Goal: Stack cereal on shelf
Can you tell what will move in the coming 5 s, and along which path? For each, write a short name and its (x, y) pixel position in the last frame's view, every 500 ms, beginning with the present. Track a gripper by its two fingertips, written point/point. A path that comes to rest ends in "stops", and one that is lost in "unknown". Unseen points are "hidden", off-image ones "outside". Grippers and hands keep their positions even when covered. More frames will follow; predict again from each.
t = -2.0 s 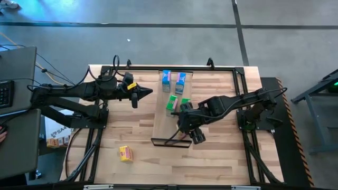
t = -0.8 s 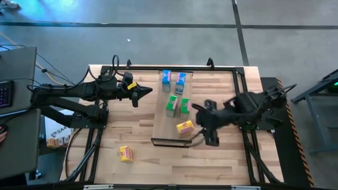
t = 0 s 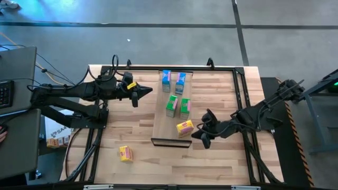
robot's left gripper: (153, 89)/(153, 89) (153, 89)/(153, 89) (153, 89)/(153, 89) (153, 90)/(153, 90) (136, 108)/(136, 109) (140, 123)/(134, 132) (133, 140)/(122, 150) (132, 152)/(121, 159) (129, 150)/(118, 156) (132, 151)/(121, 157) (130, 152)/(124, 155)
robot's right gripper: (191, 136)/(192, 136) (190, 130)/(190, 130) (189, 125)/(189, 125) (189, 124)/(189, 124) (204, 106)/(204, 106) (203, 105)/(203, 105) (204, 105)/(204, 105) (206, 107)/(206, 107) stops

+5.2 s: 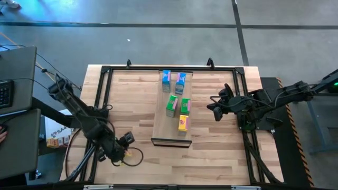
yellow cereal box: (125, 151) (154, 123) (156, 125) (158, 126) stops
robot's left gripper: (127, 150)/(121, 154) (148, 117)/(144, 125) (159, 125)/(155, 133) (160, 122)/(156, 129) (156, 122)/(153, 129) (157, 120)/(154, 128) (159, 119)/(154, 130) (155, 115)/(150, 126) (153, 103)/(153, 107) (156, 112)/(156, 112) (152, 120)/(152, 120)

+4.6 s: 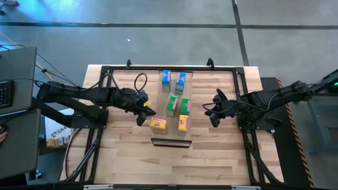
robot's left gripper: (156, 113)/(156, 113) (152, 121)/(152, 121) (151, 126)/(151, 126) (148, 133)/(148, 133) (156, 135)/(156, 135) (147, 121)/(147, 121) (153, 120)/(153, 120) (152, 127)/(152, 127) (157, 133)/(157, 133) (152, 116)/(152, 116) (142, 111)/(142, 111)

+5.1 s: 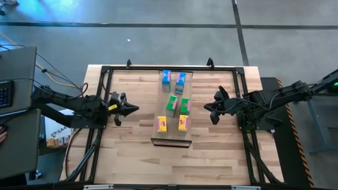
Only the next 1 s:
robot's left gripper: (140, 109)/(140, 109) (135, 108)/(135, 108) (135, 104)/(135, 104)
robot's right gripper: (204, 107)/(204, 107) (206, 110)/(206, 110) (212, 112)/(212, 112)

